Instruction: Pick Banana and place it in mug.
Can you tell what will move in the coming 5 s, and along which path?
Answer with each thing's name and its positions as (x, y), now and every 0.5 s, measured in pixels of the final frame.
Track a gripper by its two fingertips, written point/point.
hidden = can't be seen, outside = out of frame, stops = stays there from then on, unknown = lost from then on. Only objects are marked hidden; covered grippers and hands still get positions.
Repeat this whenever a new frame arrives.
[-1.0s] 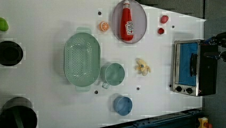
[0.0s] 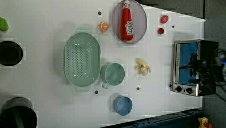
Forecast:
peeled yellow toy banana: (143, 67) (143, 67) (143, 67) (143, 66) (145, 64) (171, 56) (192, 55) (153, 63) (125, 71) (117, 74) (113, 75)
black robot gripper: (179, 68)/(188, 81) (163, 63)/(173, 71) (143, 65)/(155, 71) (137, 69)/(146, 73) (139, 70)/(145, 73) (163, 64)/(170, 67) (182, 65)/(188, 69) (142, 74)/(148, 78) (118, 77)/(125, 82) (118, 74)/(130, 83) (133, 64)/(146, 76)

